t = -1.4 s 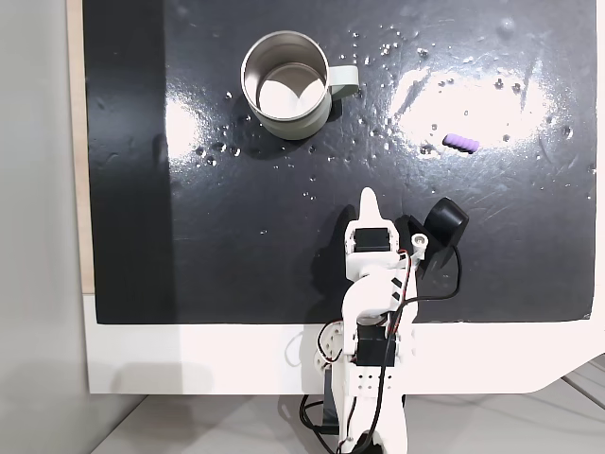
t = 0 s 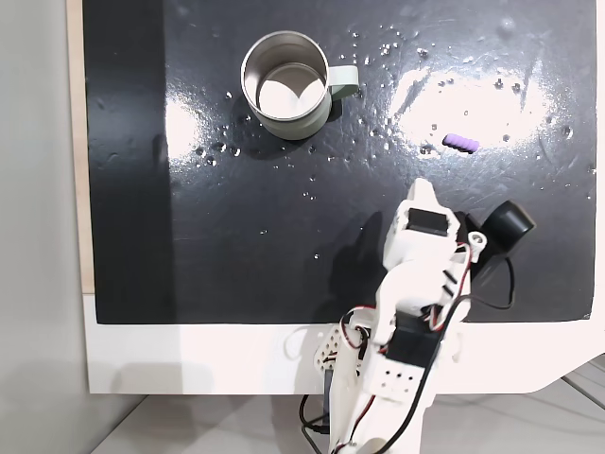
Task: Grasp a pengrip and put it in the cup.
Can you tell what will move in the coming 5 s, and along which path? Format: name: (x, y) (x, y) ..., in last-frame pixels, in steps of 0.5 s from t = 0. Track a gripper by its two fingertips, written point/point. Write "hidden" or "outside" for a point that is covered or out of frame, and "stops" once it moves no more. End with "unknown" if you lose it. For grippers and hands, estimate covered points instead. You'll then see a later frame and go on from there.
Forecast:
purple pen grip: (460, 143) (460, 143) (460, 143) (460, 144) (460, 146) (460, 148) (461, 148) (435, 135) hidden hidden hidden
gripper: (422, 181)/(422, 181) (448, 169)/(448, 169) (464, 166)/(478, 137) (470, 161)/(484, 132) (451, 160)/(461, 131) (459, 161)/(467, 138) (462, 160)/(462, 160) (443, 143)/(443, 143) (372, 118)/(372, 118) (325, 87)/(325, 87) (286, 70)/(286, 70)

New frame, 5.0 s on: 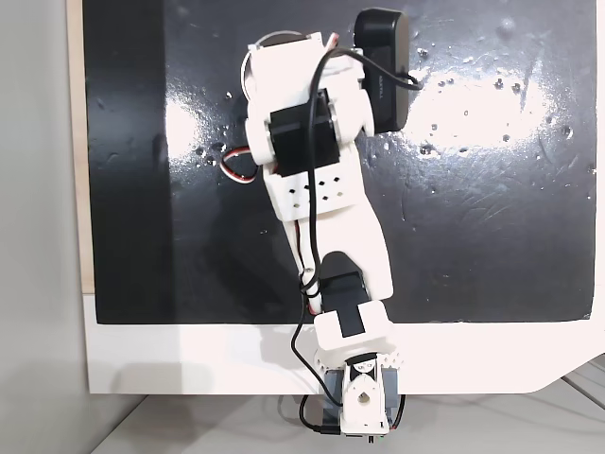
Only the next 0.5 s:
gripper: (286, 70)/(286, 70) (280, 69)/(272, 23)

